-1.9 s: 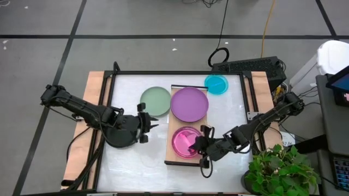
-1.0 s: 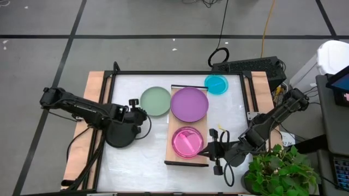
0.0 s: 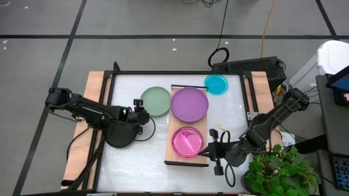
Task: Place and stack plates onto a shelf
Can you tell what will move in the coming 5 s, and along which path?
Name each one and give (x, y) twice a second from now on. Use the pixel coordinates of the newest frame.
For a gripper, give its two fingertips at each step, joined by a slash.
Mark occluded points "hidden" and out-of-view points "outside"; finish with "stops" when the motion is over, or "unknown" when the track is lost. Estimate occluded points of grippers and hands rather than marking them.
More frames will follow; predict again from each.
green plate: (155, 101) (155, 101) (155, 100) (154, 97) (151, 91) (152, 88) (166, 88) (186, 93) (189, 99) (190, 100) (190, 102)
robot's left gripper: (147, 111)/(147, 115) (150, 109)/(149, 115) (150, 111)/(150, 113) (151, 112)/(151, 112) (149, 107)/(149, 107) (149, 104)/(150, 105) (162, 106)/(162, 107) (178, 109)/(178, 110) (180, 113)/(180, 114) stops
robot's right gripper: (197, 154)/(197, 154) (197, 154)/(197, 154) (197, 155)/(197, 155) (197, 155)/(197, 155) (197, 155)/(197, 155) (199, 154)/(199, 154) (203, 154)/(203, 154) (212, 156)/(212, 156) (213, 156)/(213, 156) stops

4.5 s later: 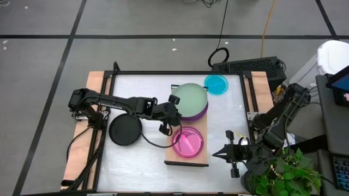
robot's left gripper: (181, 114)/(180, 115) (181, 115)/(180, 116) (182, 115)/(181, 120) (175, 118)/(174, 123) (157, 120)/(157, 126) (151, 118)/(151, 123) (154, 116)/(154, 122) stops
robot's right gripper: (213, 156)/(213, 156) (213, 153)/(213, 153) (212, 144)/(212, 144) (214, 126)/(214, 126) (217, 111)/(217, 111) (217, 99)/(217, 99) (219, 93)/(219, 93) (218, 96)/(218, 96) (218, 98)/(219, 95) (217, 96)/(218, 93) (218, 96)/(219, 92)

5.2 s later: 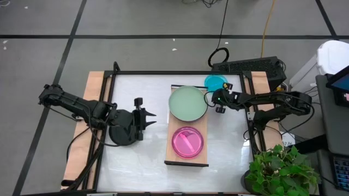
translucent blue plate: (216, 84) (216, 84) (216, 84) (216, 84) (216, 84) (217, 83) (221, 82) (224, 79) (222, 75) (214, 77) (206, 96)
robot's right gripper: (218, 95)/(219, 92) (220, 97)/(220, 94) (220, 96)/(220, 93) (220, 94)/(221, 91) (219, 94)/(220, 90) (219, 93)/(220, 92) (220, 92)/(220, 92) (221, 90)/(221, 90) (219, 86)/(219, 86) (209, 88)/(209, 88) (201, 107)/(201, 107)

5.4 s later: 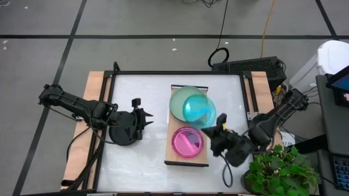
translucent blue plate: (199, 112) (194, 128) (192, 137) (190, 143) (189, 141) stops
robot's left gripper: (153, 116)/(153, 122) (153, 116)/(154, 122) (153, 117)/(154, 123) (153, 117)/(154, 123) (153, 117)/(154, 123) (153, 117)/(154, 123) (153, 117)/(154, 123) (153, 118)/(153, 123) (145, 130)/(146, 135) (136, 133)/(137, 138) (133, 140)/(134, 145)
robot's right gripper: (201, 128)/(201, 128) (198, 145)/(198, 145) (199, 152)/(199, 152) (196, 157)/(196, 157) (194, 154)/(194, 154) (194, 155)/(193, 153) (194, 156)/(193, 153) (199, 158)/(199, 155) (208, 156)/(208, 152) stops

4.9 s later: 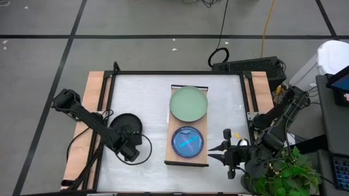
black plate: (125, 130) (125, 130) (127, 128) (128, 128) (133, 124) (140, 117) (153, 110) (168, 106) (177, 103) (186, 100) (188, 103)
robot's left gripper: (135, 139)/(135, 144) (131, 142)/(132, 147) (130, 144)/(130, 145) (130, 144)/(130, 144) (130, 142)/(130, 142) (136, 135)/(136, 135) (144, 128)/(144, 129) (162, 122)/(161, 122) (177, 119)/(176, 119) (180, 114)/(180, 115) (182, 113)/(181, 116)

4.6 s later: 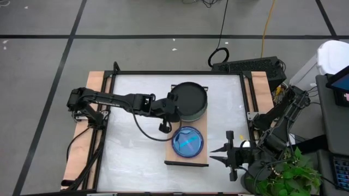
robot's left gripper: (181, 113)/(180, 114) (182, 113)/(181, 117) (177, 117)/(176, 124) (163, 121)/(162, 126) (152, 119)/(152, 120) (148, 116)/(148, 116) (149, 116)/(149, 116) (148, 116)/(148, 116) (148, 118)/(148, 118) (144, 117)/(144, 117) (141, 116)/(141, 116)
robot's right gripper: (210, 156)/(210, 153) (210, 156)/(210, 153) (208, 149)/(208, 145) (204, 141)/(204, 139) (212, 128)/(212, 128) (214, 123)/(214, 123) (214, 123)/(214, 123) (213, 123)/(213, 123) (213, 121)/(213, 121) stops

